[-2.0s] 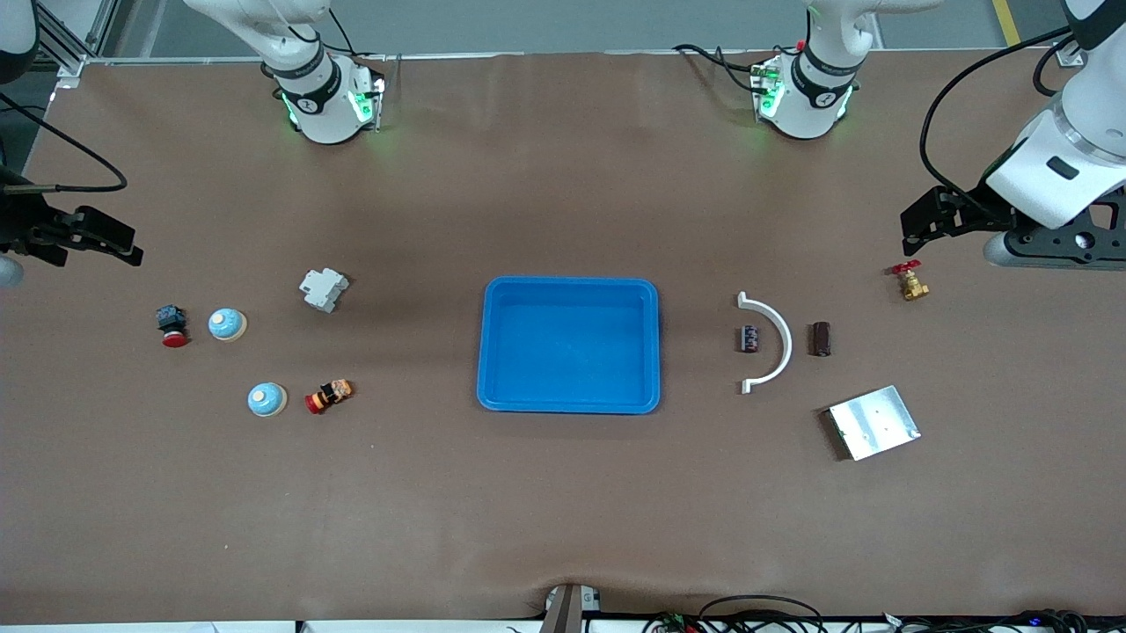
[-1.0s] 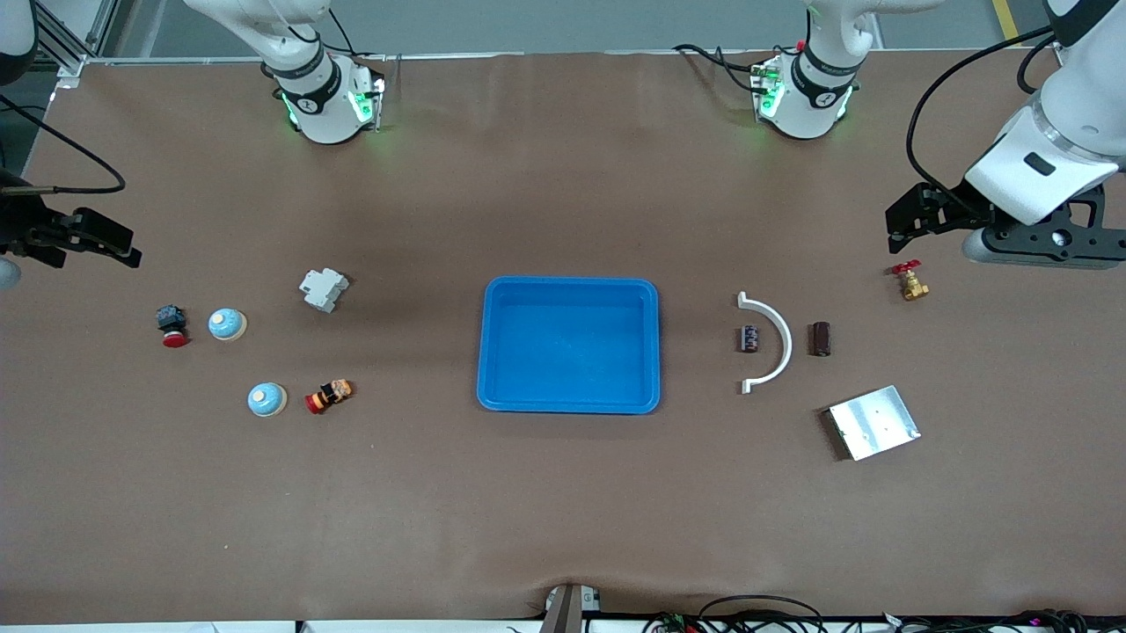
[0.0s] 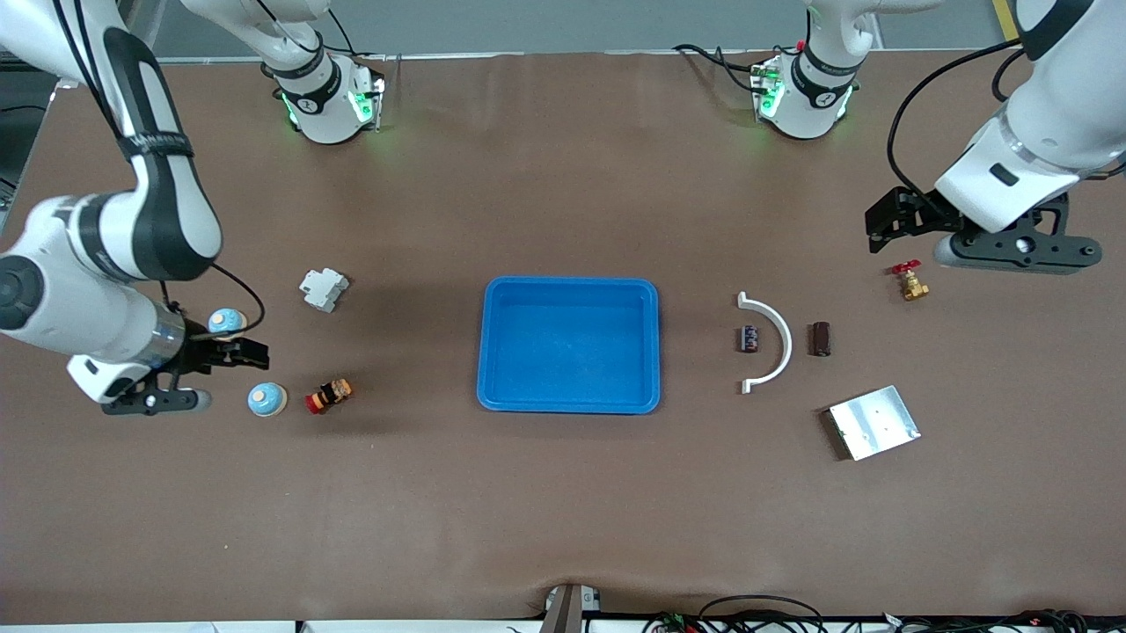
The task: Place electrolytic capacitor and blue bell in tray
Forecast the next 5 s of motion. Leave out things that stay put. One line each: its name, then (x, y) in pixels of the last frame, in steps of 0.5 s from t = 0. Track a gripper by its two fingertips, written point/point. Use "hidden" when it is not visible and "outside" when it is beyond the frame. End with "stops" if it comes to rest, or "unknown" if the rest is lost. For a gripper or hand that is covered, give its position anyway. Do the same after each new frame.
blue bell: (266, 399) (266, 399) (266, 399) (266, 399) (266, 399) (266, 399) (266, 399) (286, 396) (308, 393) (354, 386) (438, 369)
robot's left gripper: (874, 248)/(948, 254) (841, 263)/(908, 265) (778, 275)/(839, 277) (759, 283)/(815, 285) (750, 294)/(804, 296) (741, 309)/(791, 311) (730, 326)/(778, 330) (725, 333)/(771, 337) (725, 338)/(771, 343) stops
robot's right gripper: (212, 368)/(265, 364) (237, 397)/(287, 392) (236, 398)/(286, 387) (238, 407)/(286, 390) (243, 406)/(289, 387) (244, 407)/(290, 388) (250, 406)/(290, 390) (257, 406)/(288, 394) (276, 398)/(308, 389) (340, 383)/(375, 380) (426, 363)/(460, 366)

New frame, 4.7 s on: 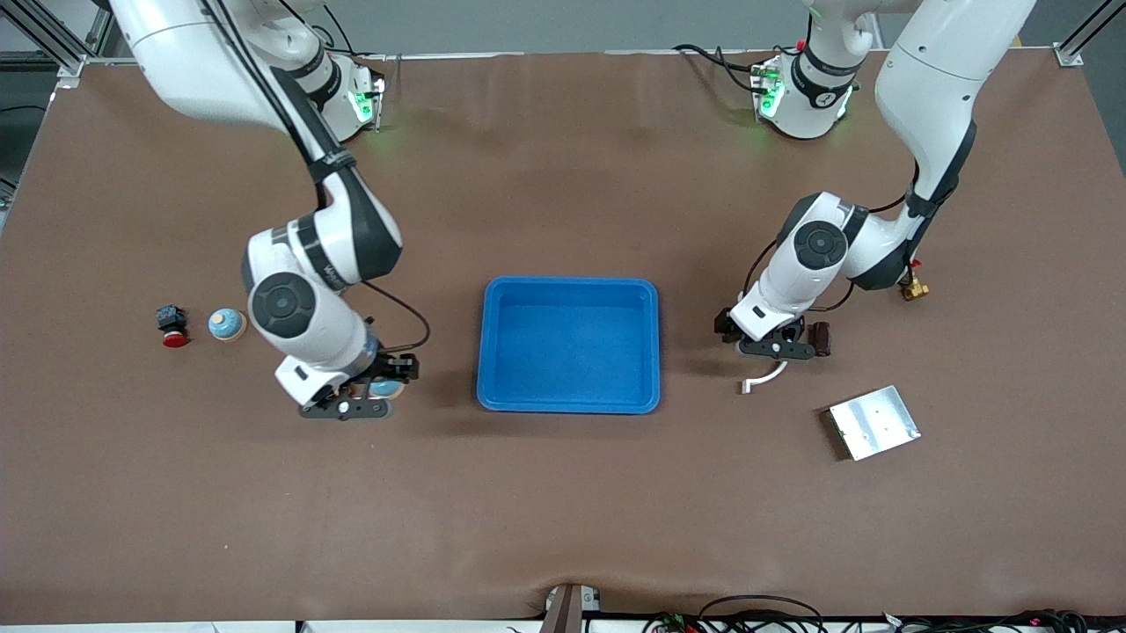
blue bell: (385, 382) (483, 359) (521, 348) stops
black electrolytic capacitor: hidden hidden hidden hidden hidden hidden (706, 324) (676, 319) (645, 314) (637, 316) (629, 320)
robot's left gripper: (725, 339)/(770, 343) (737, 343)/(756, 345) (739, 344)/(755, 345) (744, 346)/(760, 346) (750, 345)/(767, 344) (742, 340)/(757, 331) (698, 331)/(706, 317) (668, 325)/(671, 309) (636, 322)/(637, 306) (632, 320)/(632, 305) (619, 324)/(620, 309)
robot's right gripper: (374, 377)/(409, 377) (468, 350)/(501, 355) (507, 338)/(539, 343) (507, 339)/(551, 344) (466, 345)/(513, 355) (342, 347)/(392, 359) (237, 341)/(286, 354) (210, 338)/(255, 352) (210, 336)/(254, 349) stops

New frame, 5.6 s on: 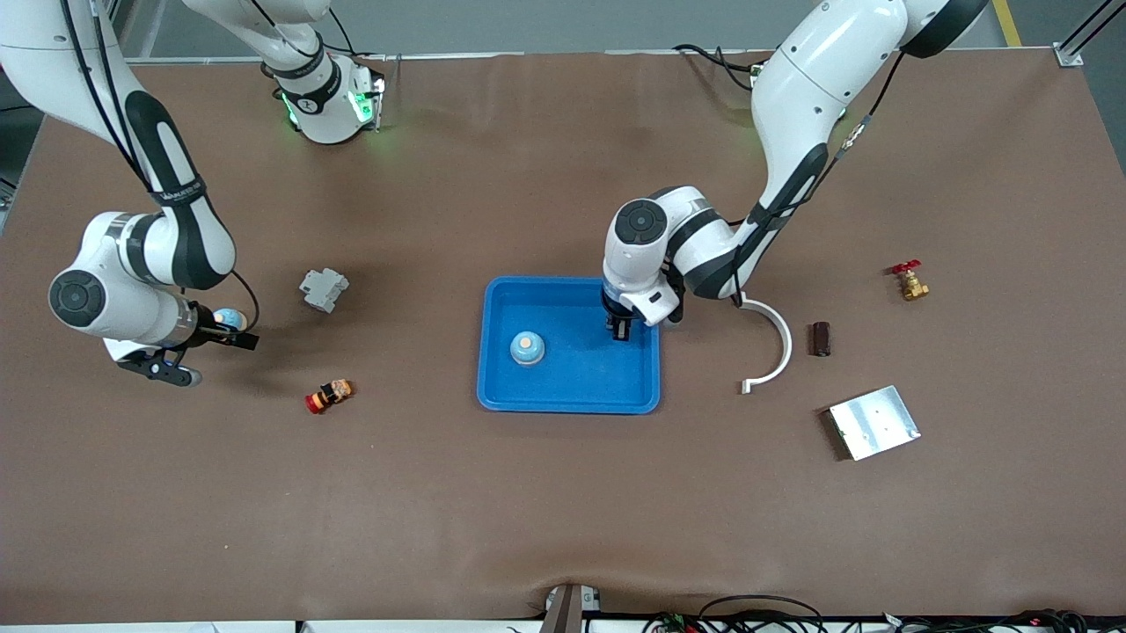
blue bell: (227, 324) (227, 324) (227, 324) (227, 324) (227, 324) (258, 330) (293, 337) (359, 340) (426, 332) (494, 323) (523, 316)
robot's left gripper: (617, 333)/(617, 318) (617, 334)/(618, 320) (619, 347)/(621, 308) (626, 358)/(627, 316) (635, 357)/(648, 315) (659, 366)/(685, 327) (677, 369)/(713, 337) (721, 374)/(768, 357) (750, 369)/(798, 360) (771, 347)/(819, 348) (801, 342)/(850, 346)
robot's right gripper: (210, 328)/(253, 341) (208, 325)/(251, 337) (203, 324)/(245, 335) (203, 323)/(245, 333) (209, 323)/(245, 332) (218, 325)/(247, 330) (267, 337)/(298, 339) (352, 344)/(387, 348) (471, 338)/(504, 344) (496, 320)/(529, 325) (501, 314)/(532, 317)

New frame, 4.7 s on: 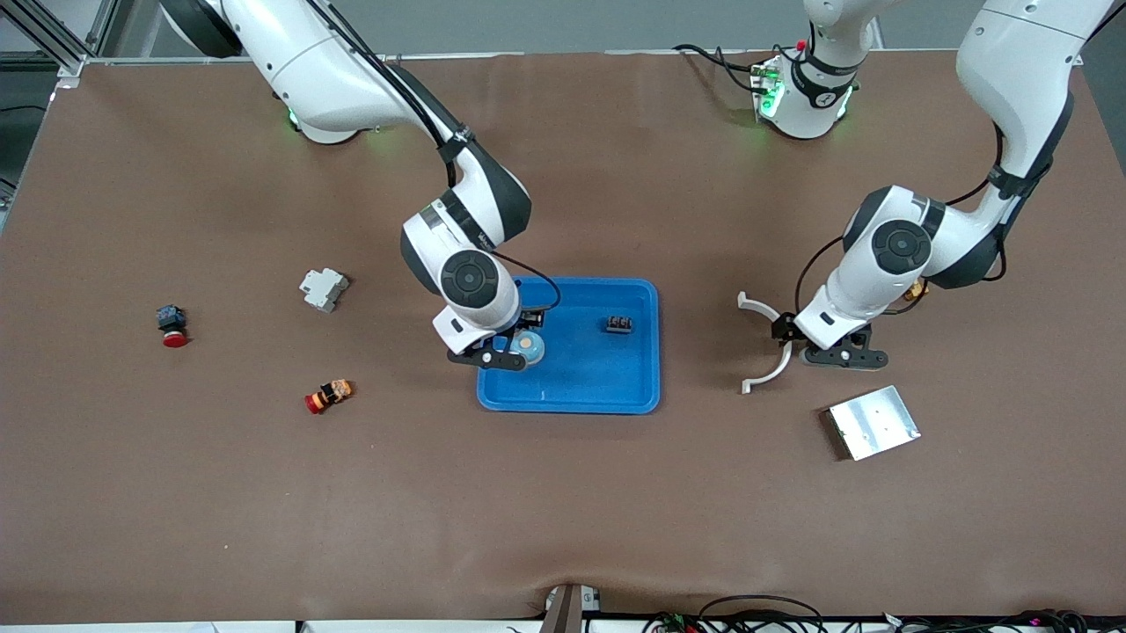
dark brown electrolytic capacitor: hidden (820, 338) (820, 338) (820, 338) (820, 338) (820, 337) (819, 333) (814, 327) (774, 328) (707, 335) (657, 353)
robot's left gripper: (782, 344)/(830, 347) (804, 342)/(852, 346) (800, 335)/(846, 340) (801, 336)/(846, 344) (808, 338)/(852, 345) (821, 345)/(839, 348) (821, 341)/(839, 342) (816, 329)/(835, 326) (755, 326)/(769, 314) (694, 335)/(704, 320) (655, 358)/(662, 341)
robot's right gripper: (494, 319)/(527, 323) (506, 311)/(537, 314) (505, 309)/(541, 312) (497, 316)/(543, 321) (371, 334)/(423, 349) (181, 329)/(237, 346) (59, 282)/(121, 299) stops

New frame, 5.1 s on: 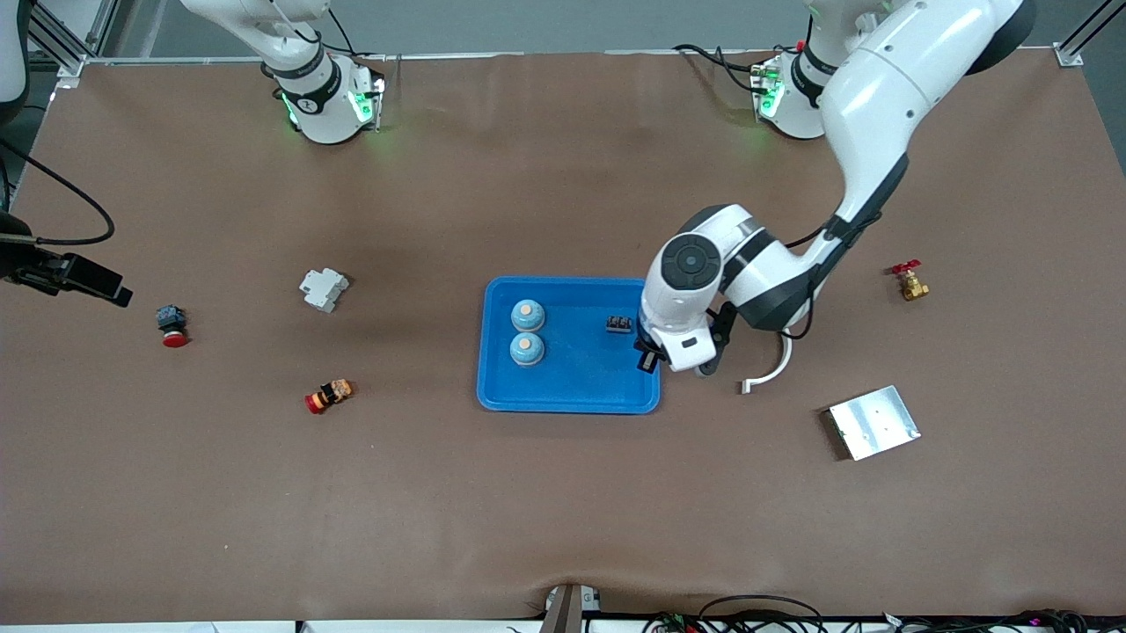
dark brown electrolytic capacitor: (649, 357) (635, 375) (623, 376) (612, 372) stops
robot's left gripper: (649, 359)/(655, 343) (635, 379)/(639, 362) (624, 384)/(626, 367) (611, 383)/(613, 367) (609, 383)/(611, 367) (609, 383)/(611, 367) (611, 393)/(615, 361) (613, 399)/(618, 355) (622, 394)/(627, 347) (650, 395)/(666, 347) (691, 397)/(722, 353)

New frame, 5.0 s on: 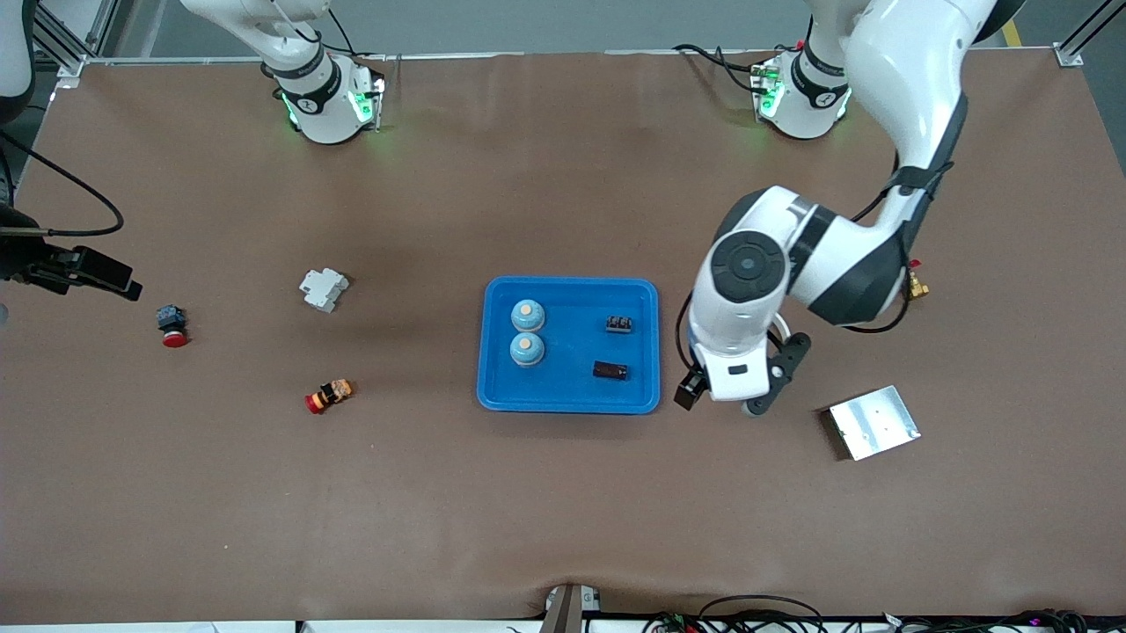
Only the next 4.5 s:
robot's left gripper: (692, 397)/(723, 353) (720, 394)/(768, 362) (787, 394)/(848, 383) (825, 389)/(889, 381) (841, 388)/(906, 380) (860, 380)/(926, 377) (894, 334)/(965, 334) (903, 285)/(979, 287) (896, 267)/(972, 273) (895, 268)/(970, 271)

